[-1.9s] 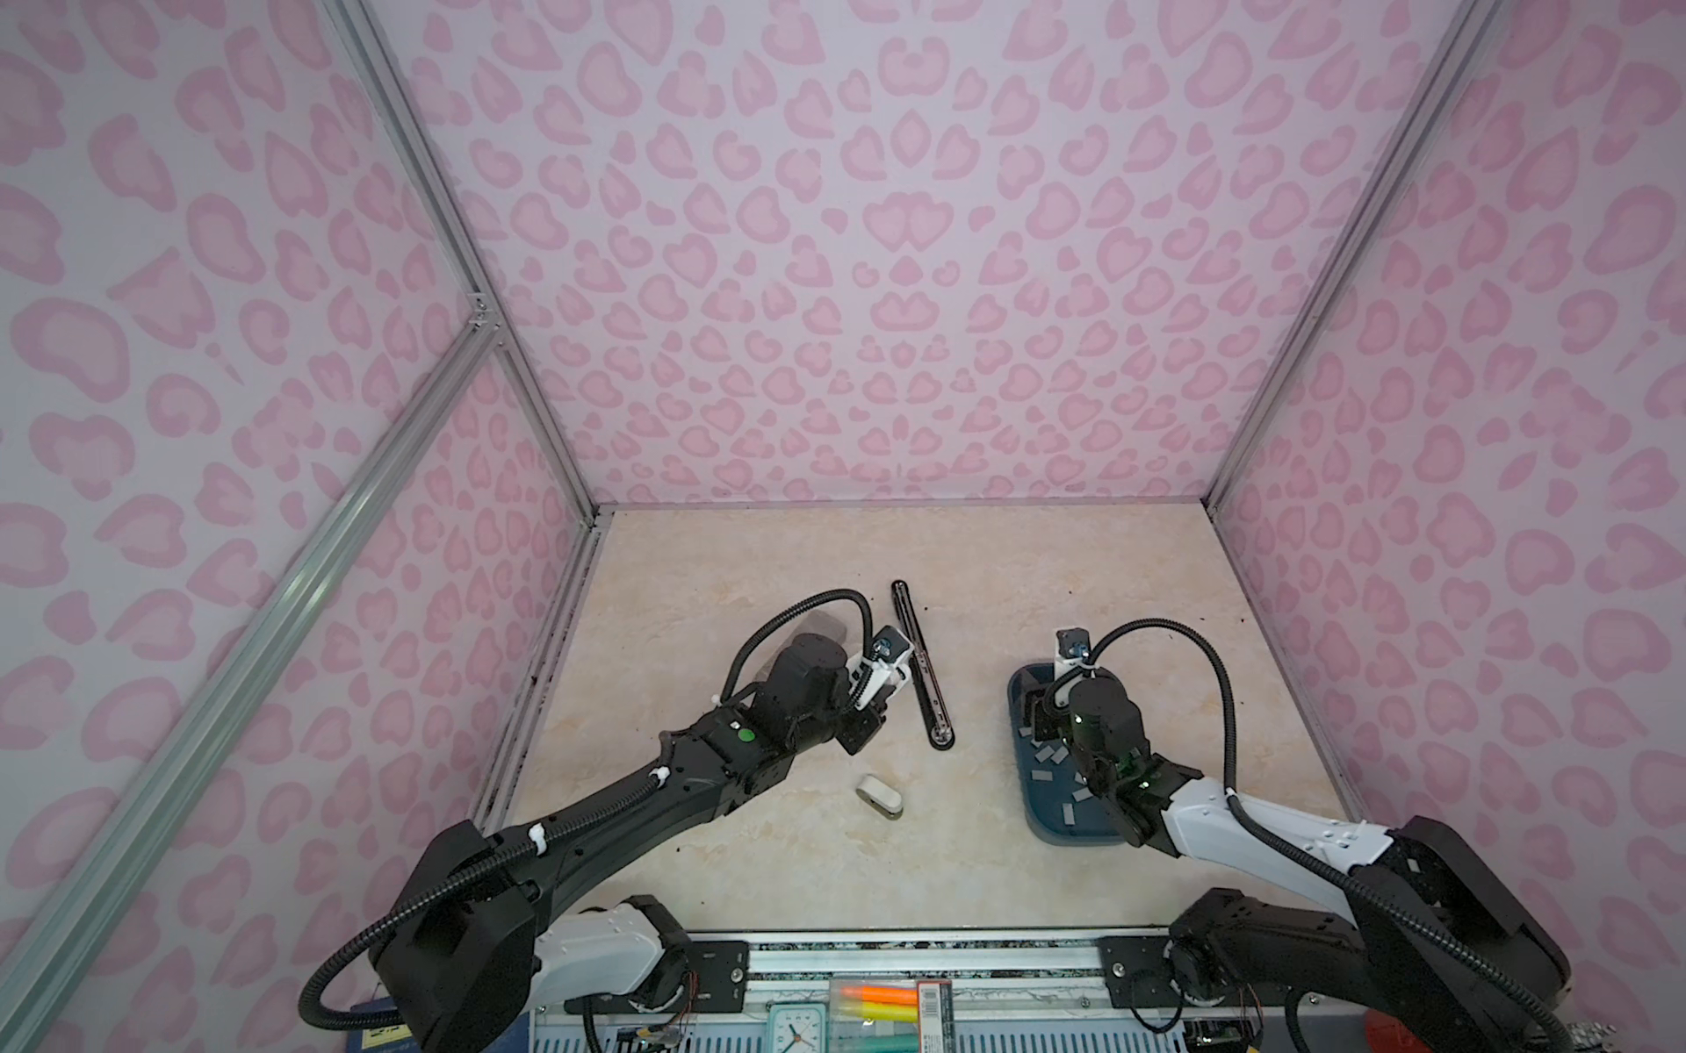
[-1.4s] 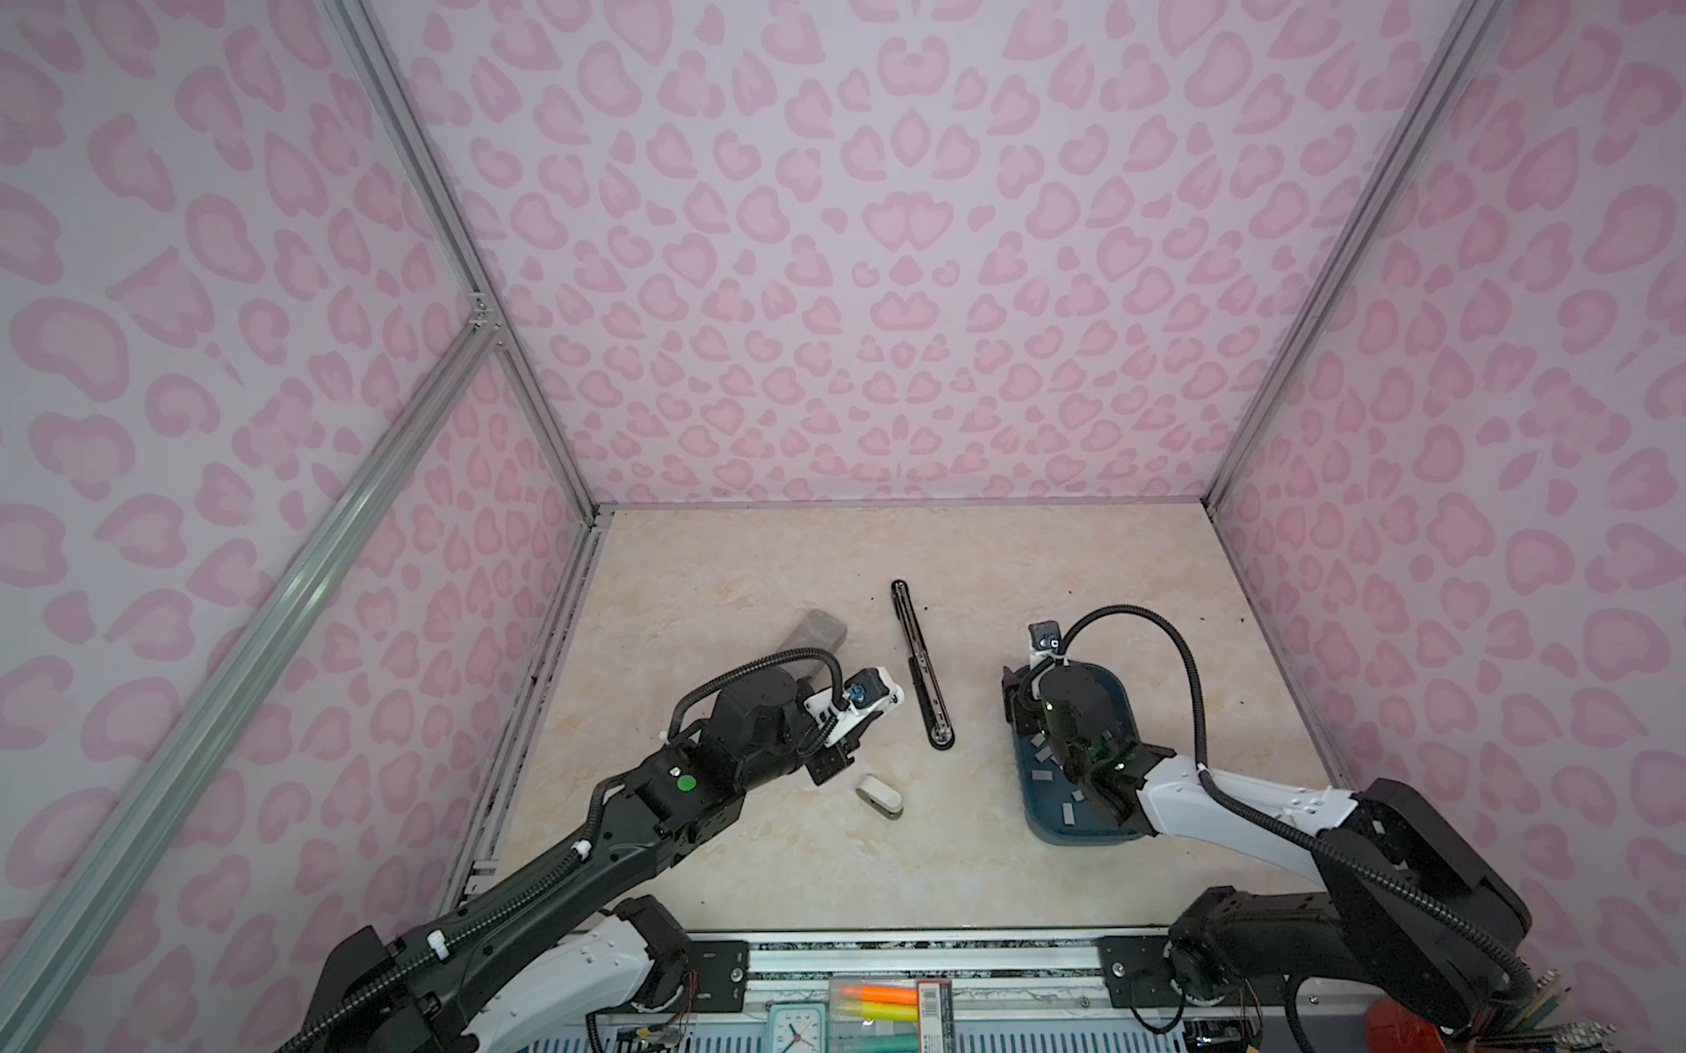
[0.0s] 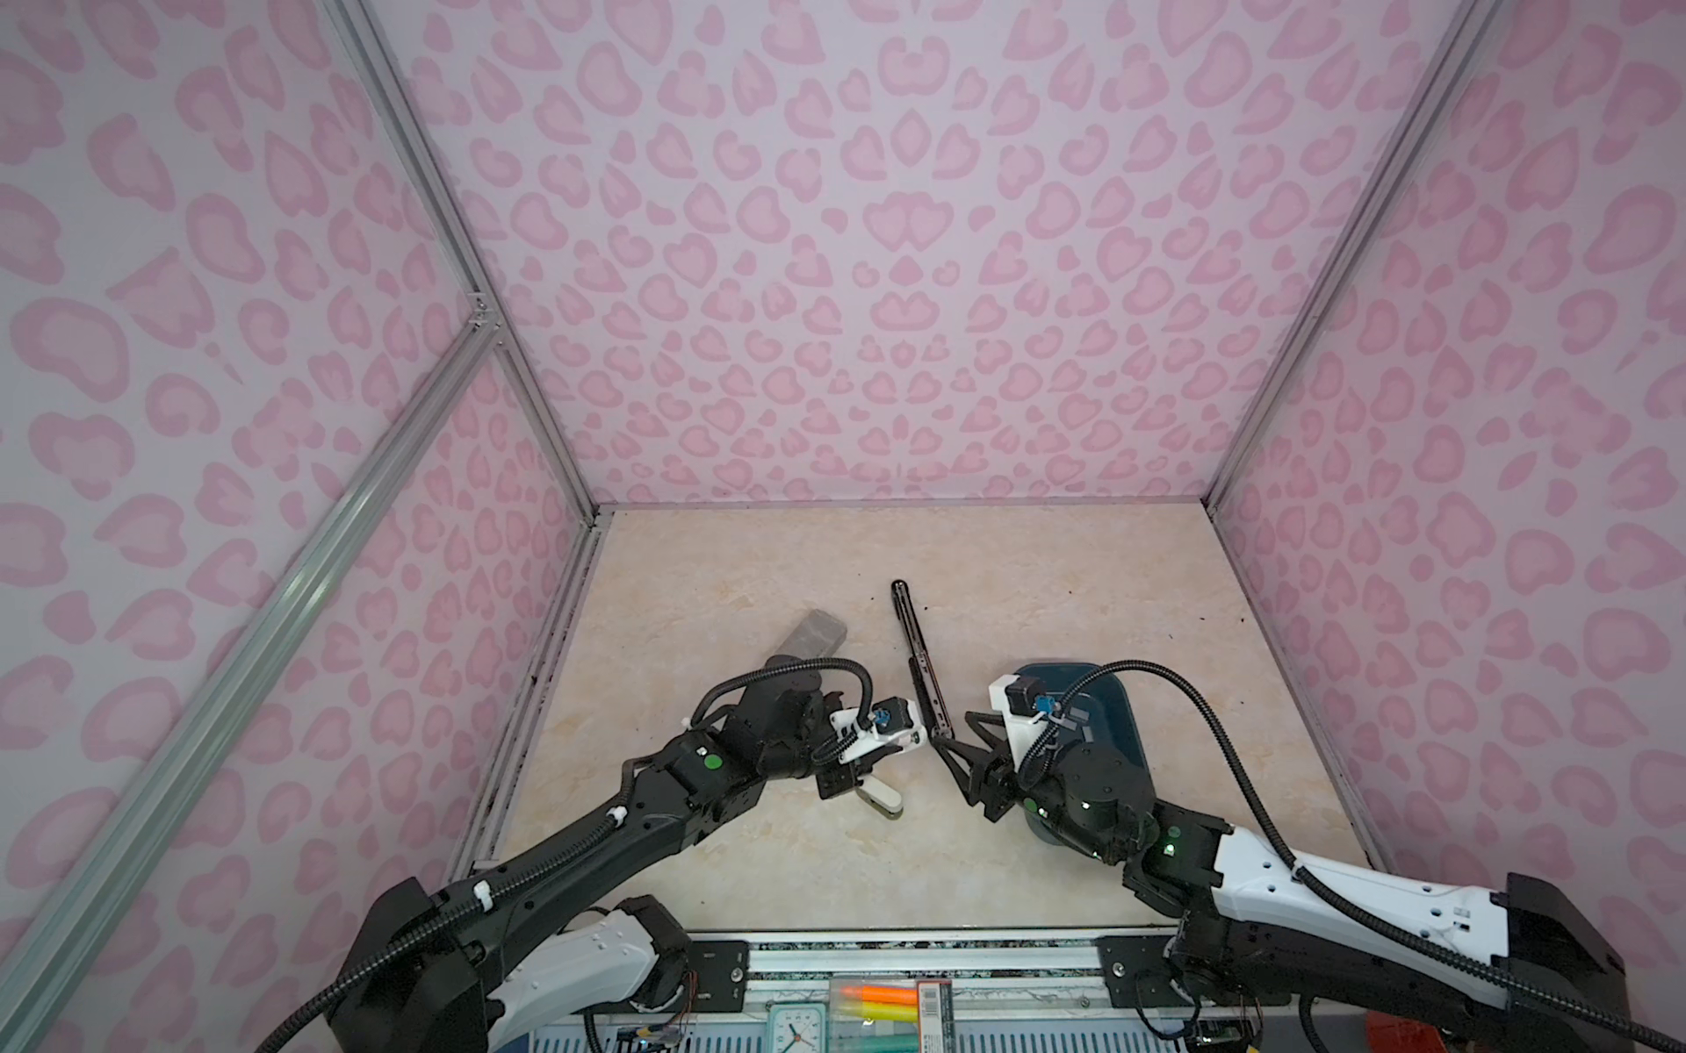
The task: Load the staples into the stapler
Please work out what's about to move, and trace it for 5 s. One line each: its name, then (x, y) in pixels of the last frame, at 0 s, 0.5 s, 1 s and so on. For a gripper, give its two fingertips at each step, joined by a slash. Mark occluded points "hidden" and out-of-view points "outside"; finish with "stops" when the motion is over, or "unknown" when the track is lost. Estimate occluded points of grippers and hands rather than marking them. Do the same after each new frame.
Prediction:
small pink stapler: (885, 750) (882, 750) (881, 750) (879, 750) (875, 750) (871, 748) (869, 751) (880, 767) (889, 780) stops
robot's left gripper: (895, 732)/(899, 748) (889, 739)/(893, 754) (888, 737)/(892, 752) (883, 737)/(887, 752) (876, 739)/(881, 756) (883, 736)/(888, 752) (875, 734)/(881, 751) (894, 764)/(896, 782) (899, 772)/(900, 790) stops
robot's right gripper: (934, 741)/(963, 719) (921, 731)/(952, 711) (906, 733)/(935, 717) (911, 732)/(939, 717) (902, 735)/(928, 721) (881, 747)/(905, 732) (922, 735)/(959, 711) (924, 803)/(957, 741) (905, 827)/(927, 757) (889, 814)/(905, 767) (878, 808)/(884, 786)

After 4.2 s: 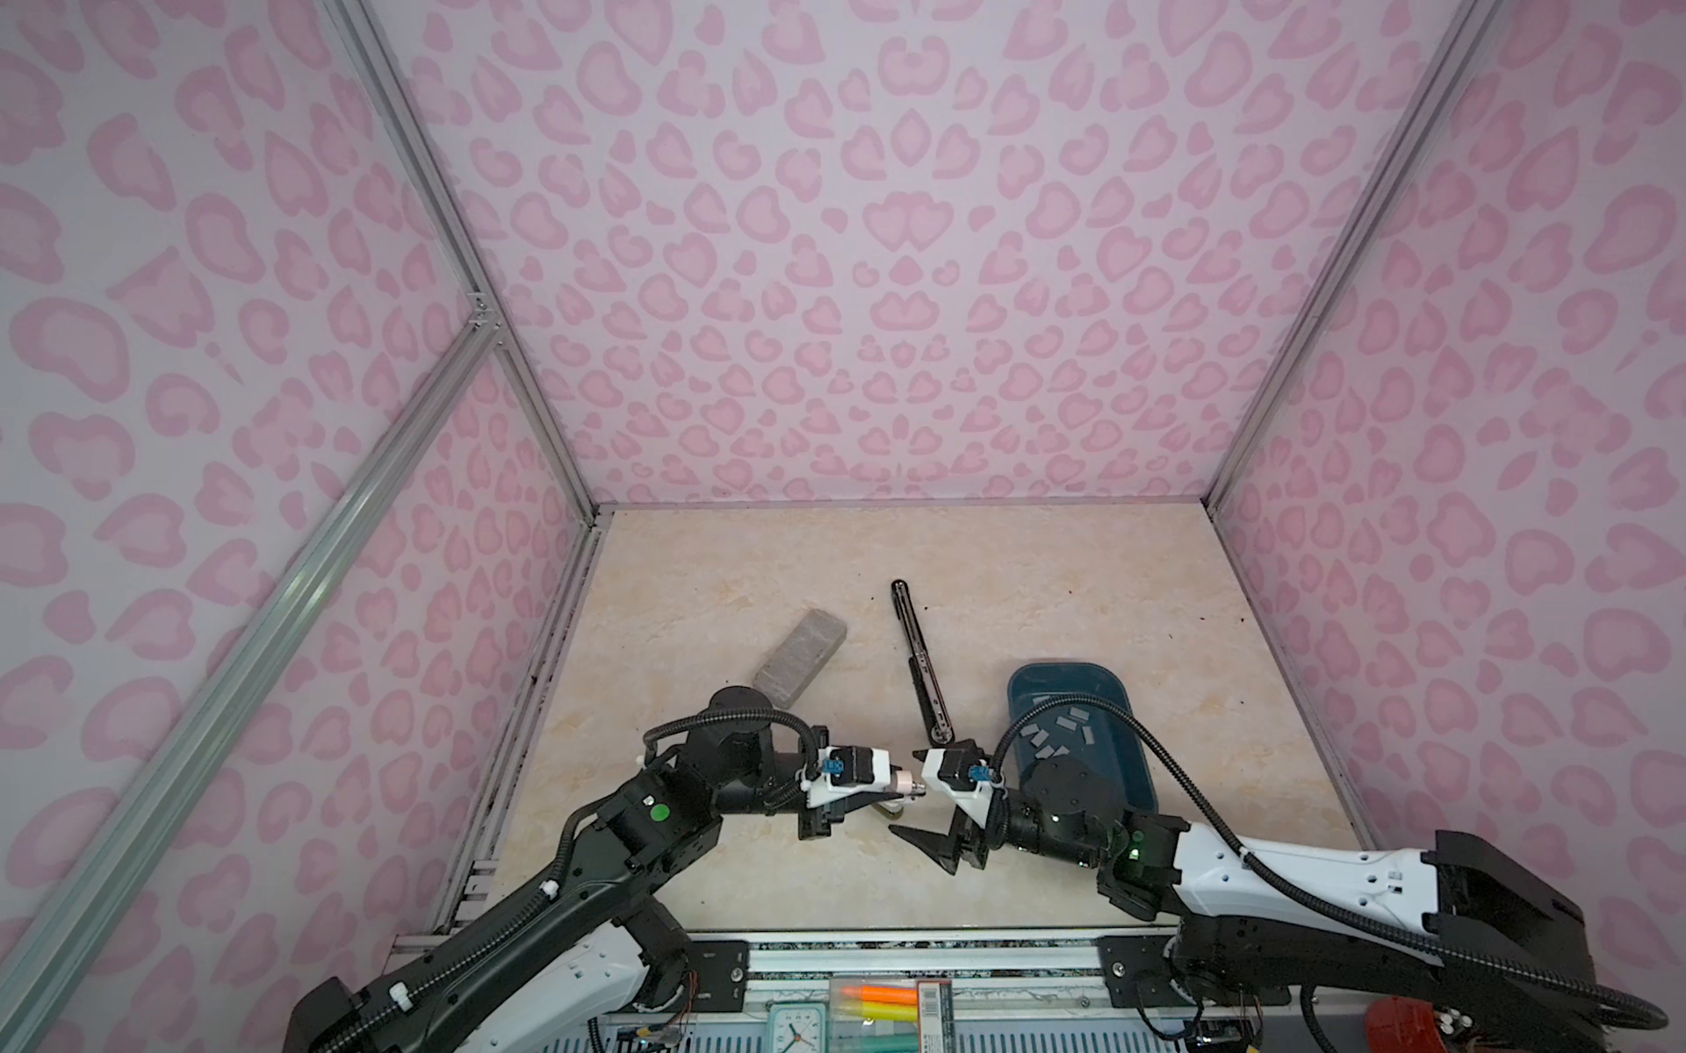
small pink stapler: (890, 782) (894, 784) (902, 776) (912, 761) hidden hidden hidden hidden hidden (906, 721) (906, 721)
robot's left gripper: (899, 775)/(900, 793) (899, 780)/(900, 799) (897, 780)/(898, 798) (830, 687)/(875, 759) (791, 666)/(851, 719) (778, 664)/(842, 714) (796, 672)/(855, 728) (793, 672)/(854, 722) (751, 659)/(824, 678) (791, 633)/(862, 650) (834, 659)/(897, 708)
robot's right gripper: (890, 827)/(912, 760) (886, 814)/(899, 771) (876, 807)/(881, 787) (886, 766)/(897, 750) (902, 737)/(916, 726) (900, 734)/(914, 725) (897, 730)/(910, 722) (891, 729)/(912, 716) (920, 707)/(945, 691) (1017, 690)/(1050, 679) (1017, 689)/(1055, 679)

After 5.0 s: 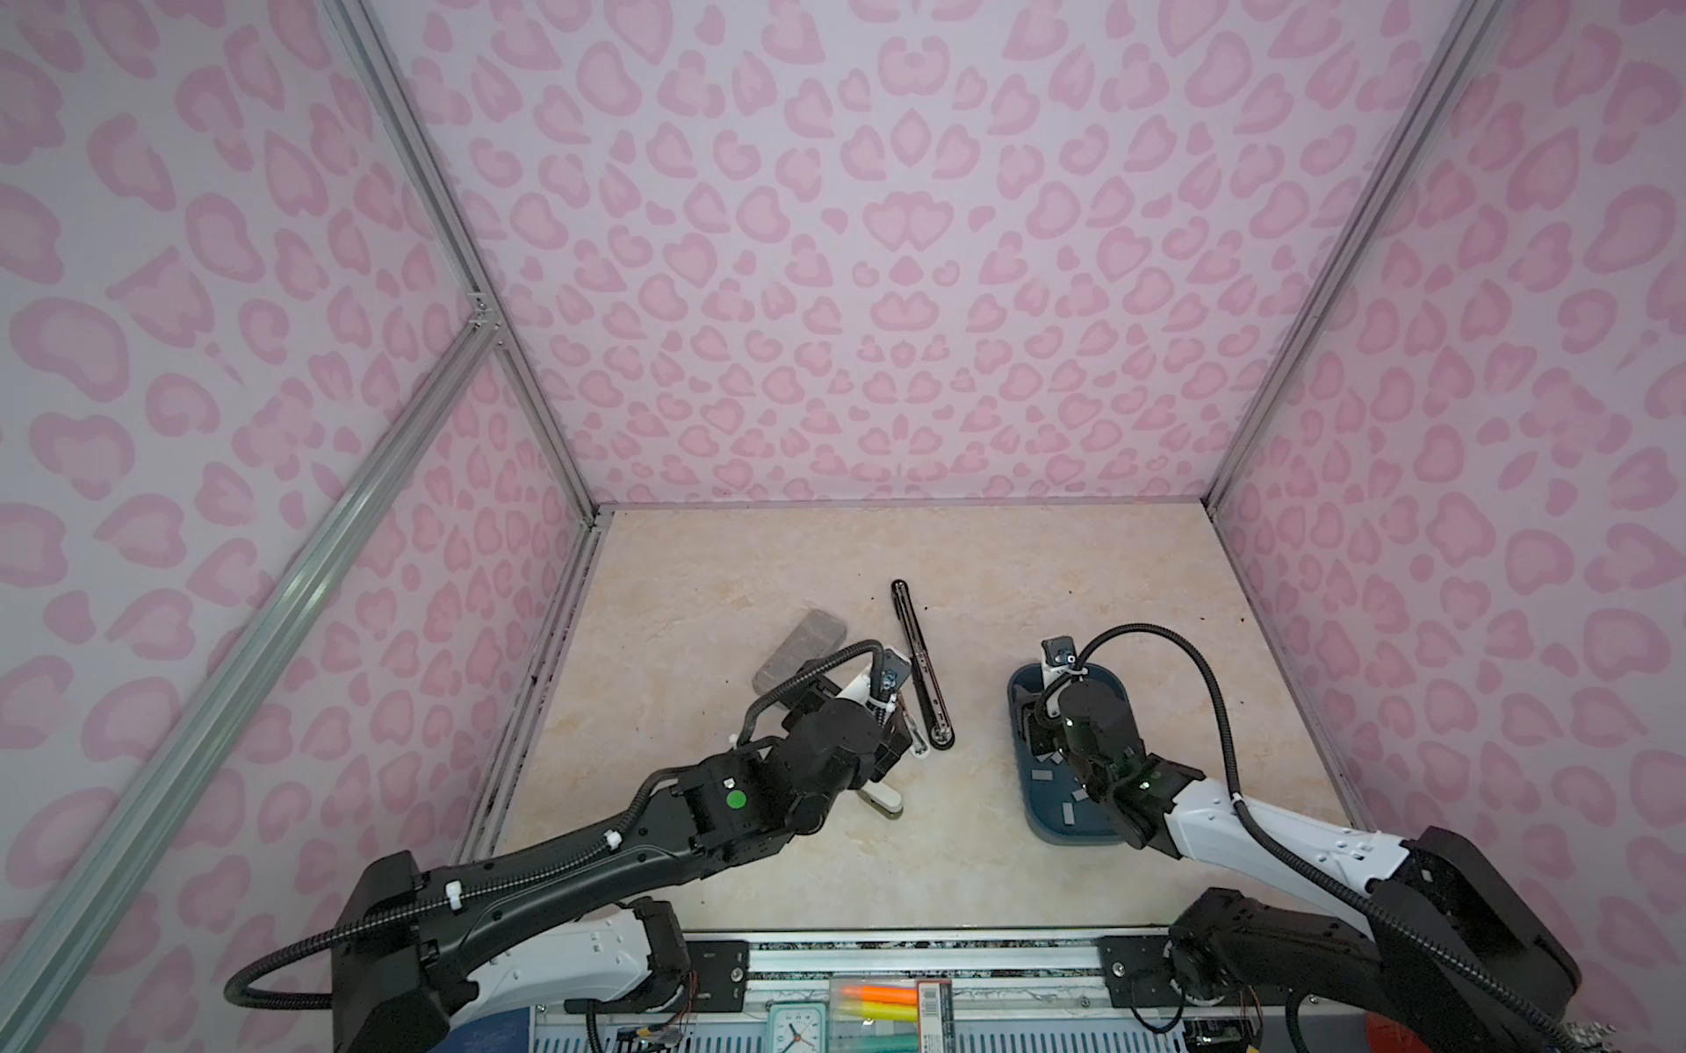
small cream stapler: (880, 795) (880, 795) (880, 795) hidden hidden hidden hidden hidden (846, 716) (855, 728) (868, 743)
robot's left gripper: (834, 659)/(897, 708) (814, 664)/(870, 717) (859, 719)/(888, 774) (875, 751)/(895, 808) (876, 755)/(896, 813) (880, 764)/(898, 817) (899, 777)/(910, 815) (897, 787)/(901, 801) (852, 711)/(863, 723) (854, 718)/(864, 731) (882, 745)/(889, 761)
robot's right gripper: (1017, 689)/(1055, 679) (1015, 689)/(1054, 679) (1011, 688)/(1050, 677) (1007, 688)/(1046, 677) (1004, 692)/(1044, 680) (1002, 690)/(1042, 678) (999, 691)/(1039, 678) (999, 691)/(1040, 678) (997, 688)/(1038, 675) (905, 728)/(940, 699) (888, 728)/(920, 703)

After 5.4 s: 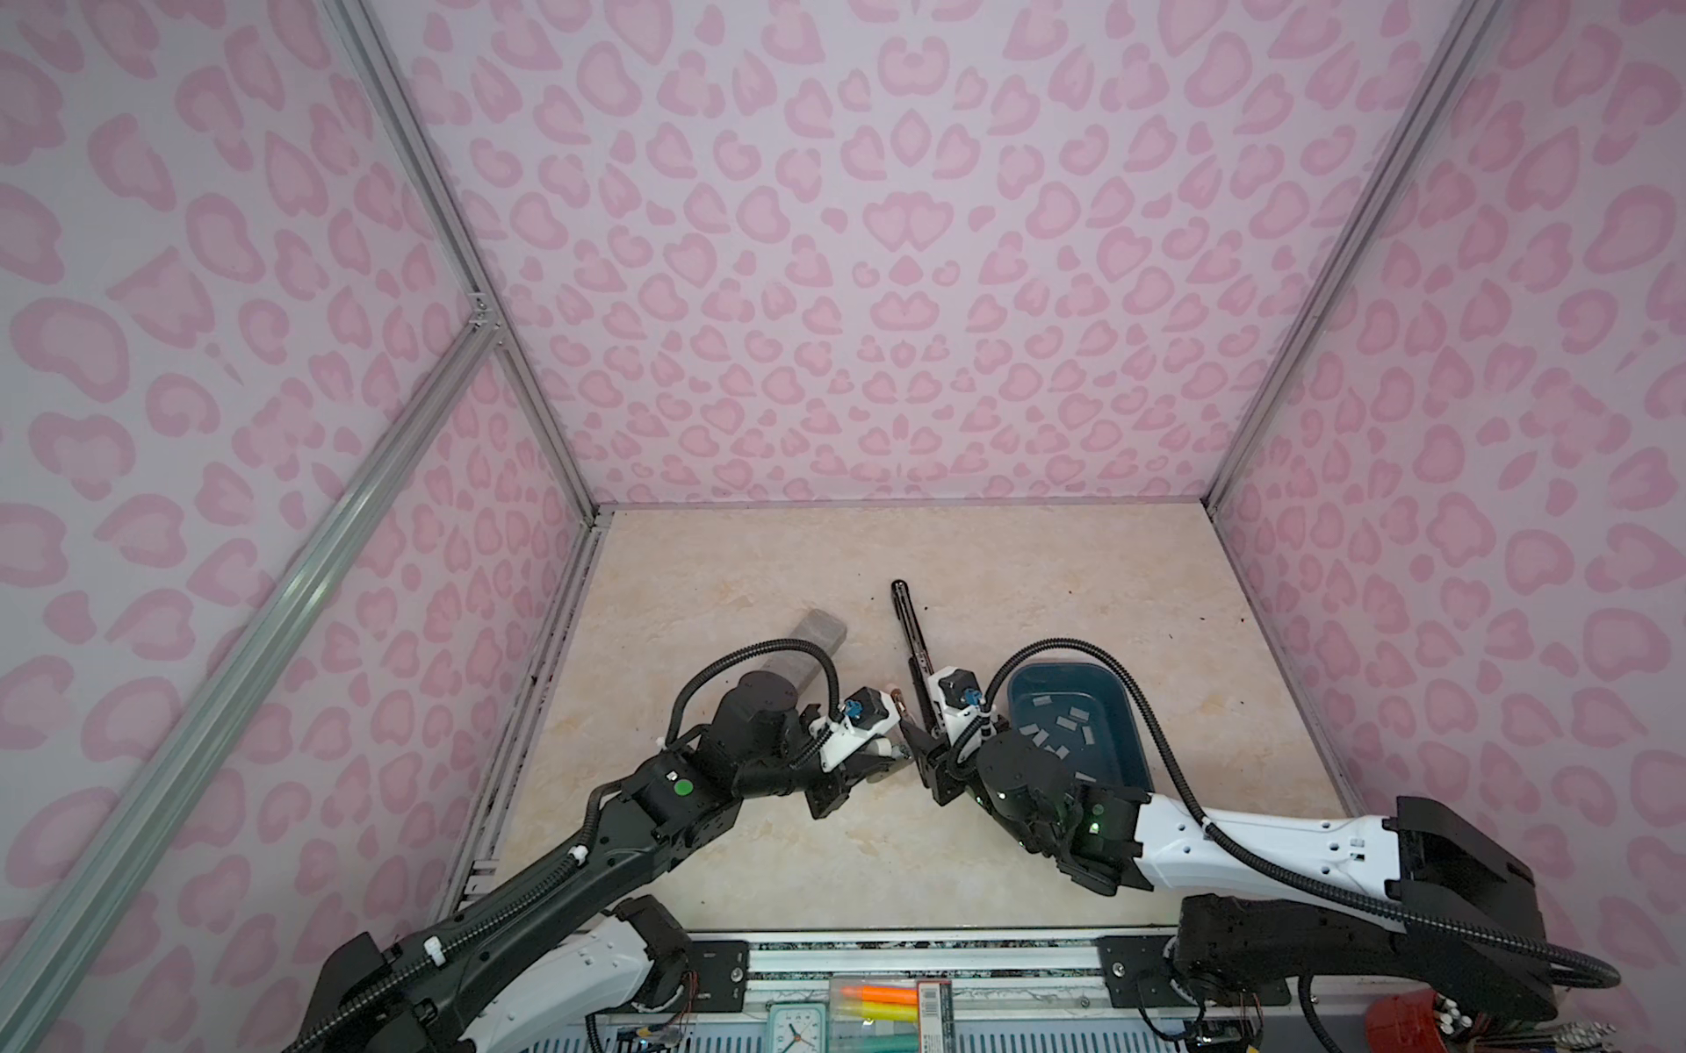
small cream stapler: (877, 756) (875, 753) (875, 753) (874, 753) (872, 753) (872, 753) (874, 756) (880, 774) (886, 793) stops
robot's left gripper: (885, 744)/(891, 761) (880, 738)/(887, 755) (881, 741)/(887, 757) (880, 744)/(887, 761) (878, 738)/(886, 754) (882, 729)/(890, 745) (877, 729)/(885, 745) (892, 755)/(897, 773) (903, 782)/(904, 802) (906, 789)/(906, 809) (906, 796)/(905, 816)
robot's right gripper: (901, 724)/(933, 704) (904, 736)/(935, 716) (912, 726)/(940, 706) (889, 730)/(917, 710) (889, 742)/(916, 723) (875, 760)/(900, 739) (905, 741)/(941, 715) (909, 791)/(938, 740) (897, 849)/(912, 778) (879, 835)/(884, 800) (877, 834)/(881, 803)

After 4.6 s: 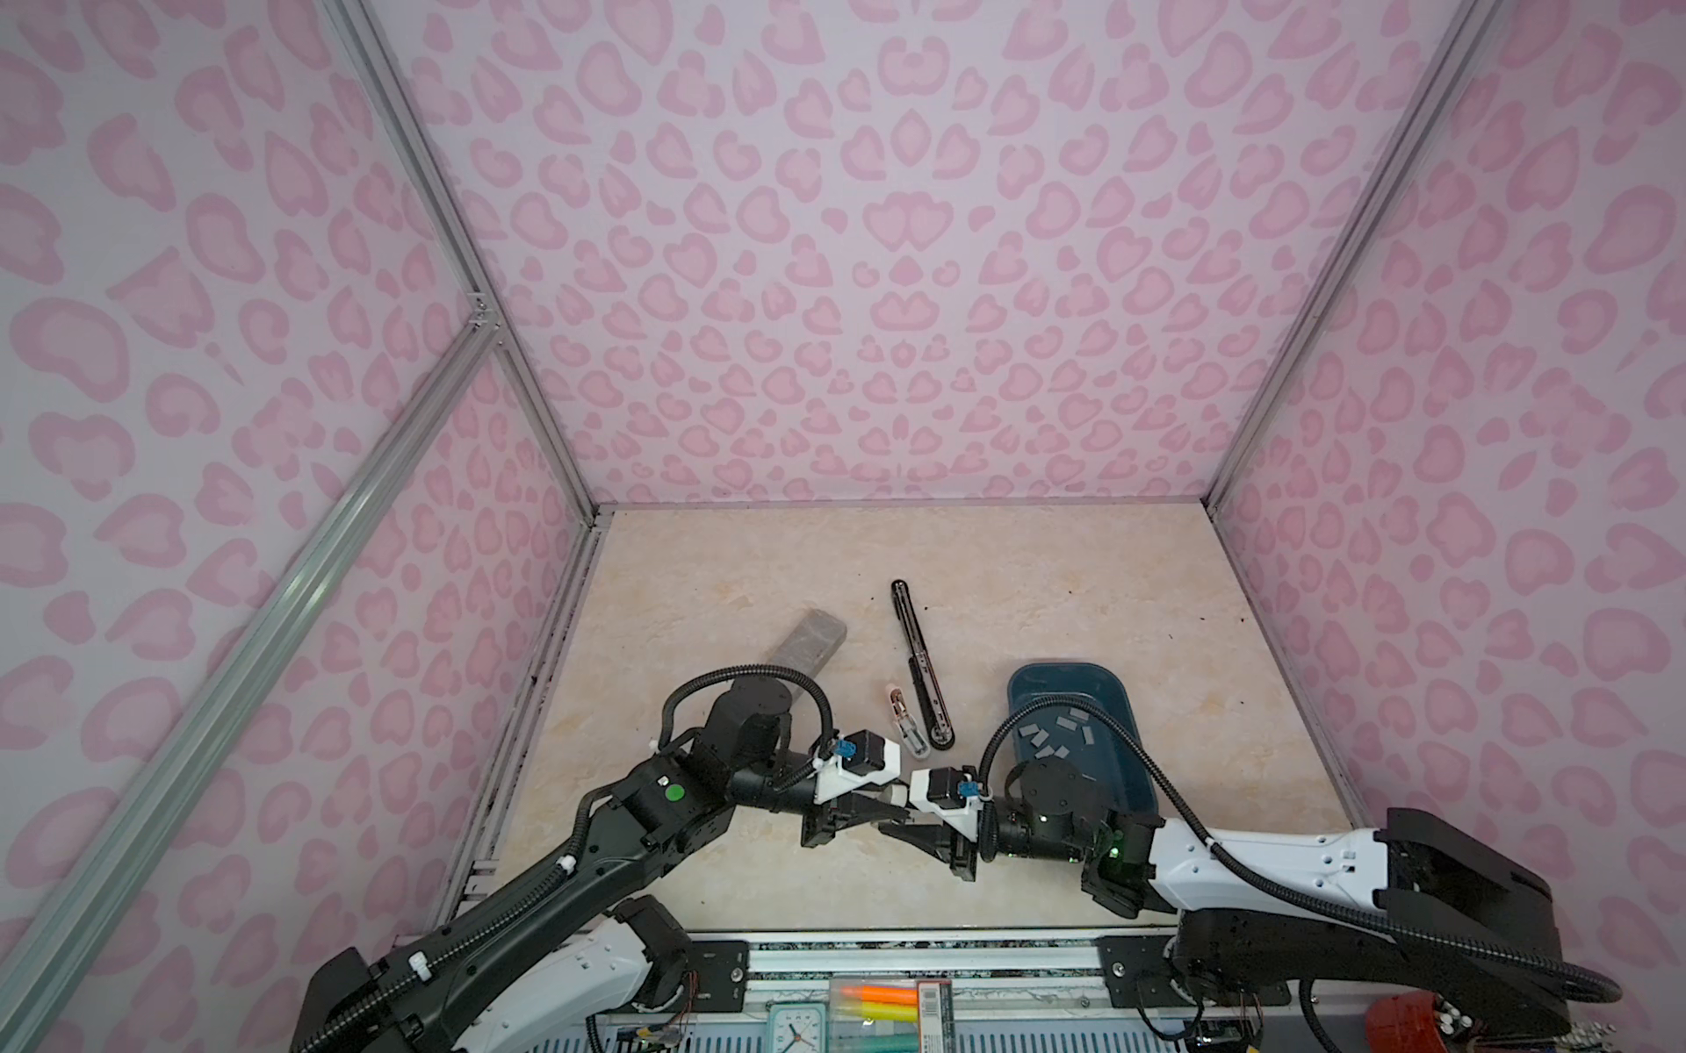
small cream stapler: (888, 803) (888, 803) (893, 792) (891, 770) hidden hidden (882, 748) stops
robot's left gripper: (906, 791)/(906, 811) (906, 796)/(905, 816) (897, 759)/(903, 834) (814, 686)/(867, 744) (768, 679)/(835, 720) (768, 674)/(835, 714) (757, 674)/(827, 704) (801, 593)/(873, 629) (743, 620)/(820, 642) stops
robot's right gripper: (880, 828)/(883, 806) (876, 835)/(880, 804) (879, 806)/(884, 788) (881, 761)/(891, 748) (869, 752)/(880, 742) (867, 749)/(882, 737) (877, 752)/(904, 732) (909, 705)/(945, 693) (1001, 668)/(1039, 671) (1066, 709)/(1099, 715) (1052, 706)/(1077, 711)

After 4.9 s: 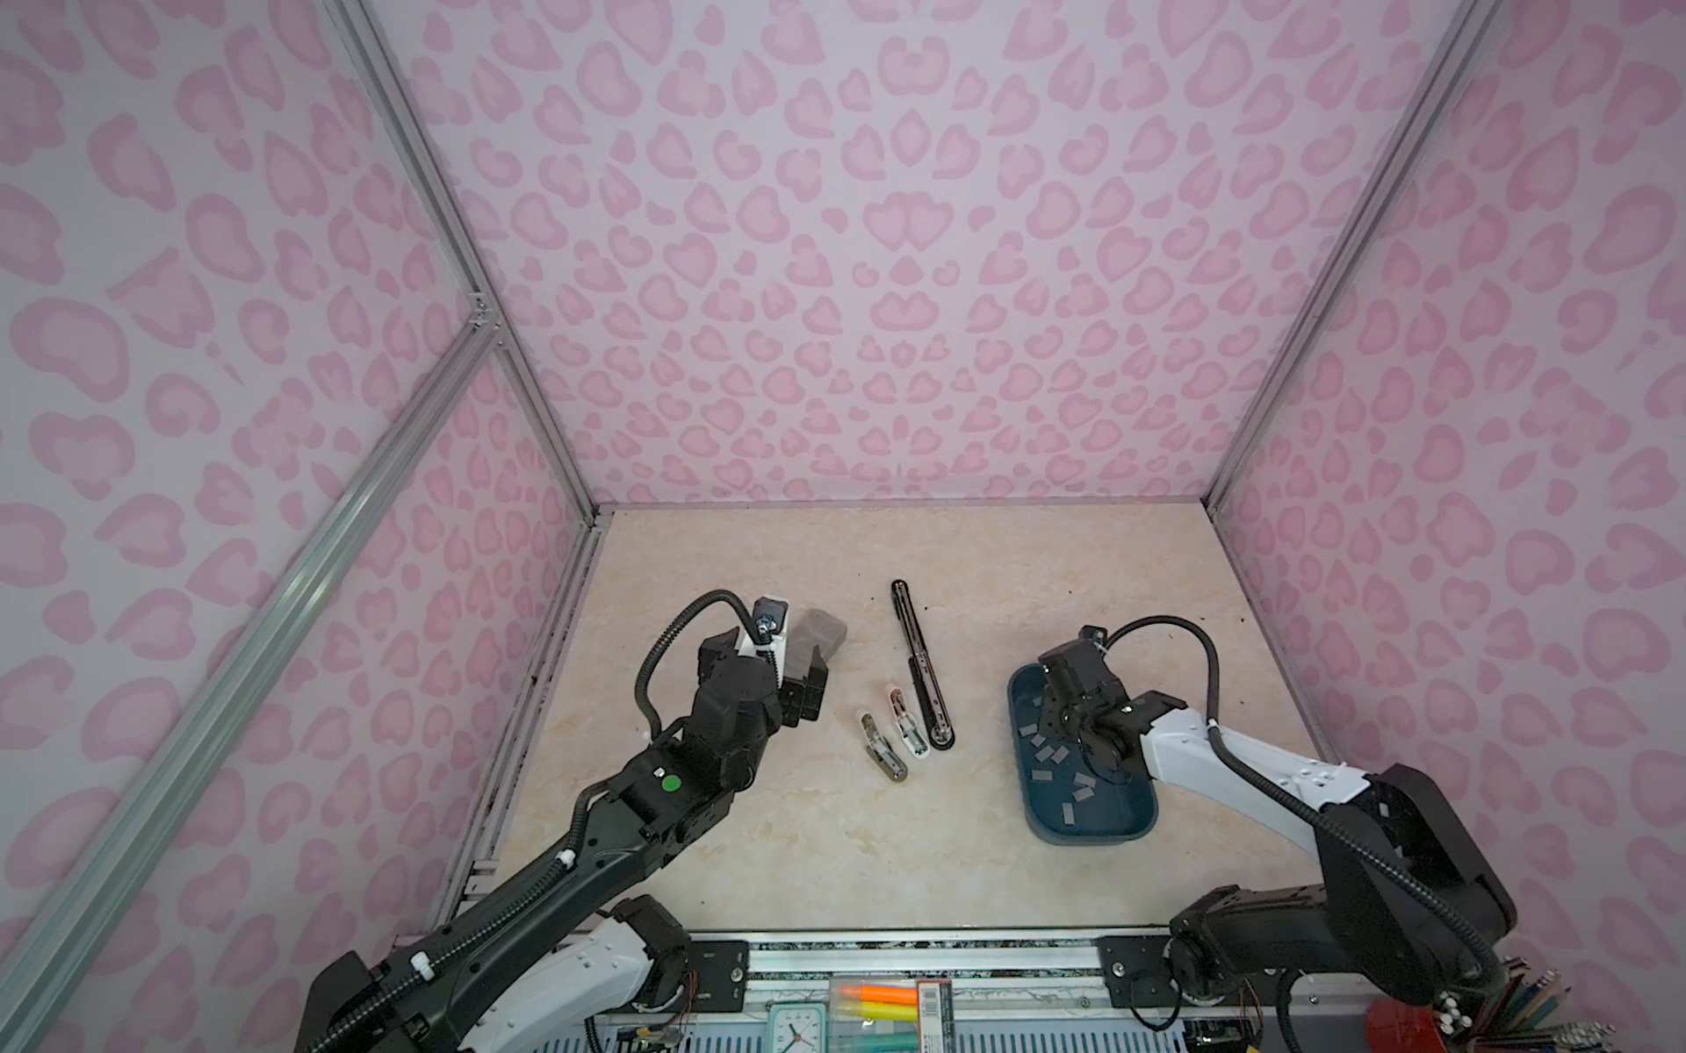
robot's right gripper: (1053, 705)/(1080, 711) (1044, 707)/(1072, 712) (1041, 712)/(1071, 718) (1034, 719)/(1065, 725) (1043, 712)/(1075, 718) (1041, 719)/(1068, 722) (1046, 728)/(1073, 732) (1068, 735)/(1087, 739) (1059, 733)/(1077, 737) (1057, 738)/(1079, 742) (1062, 747)/(1084, 753)

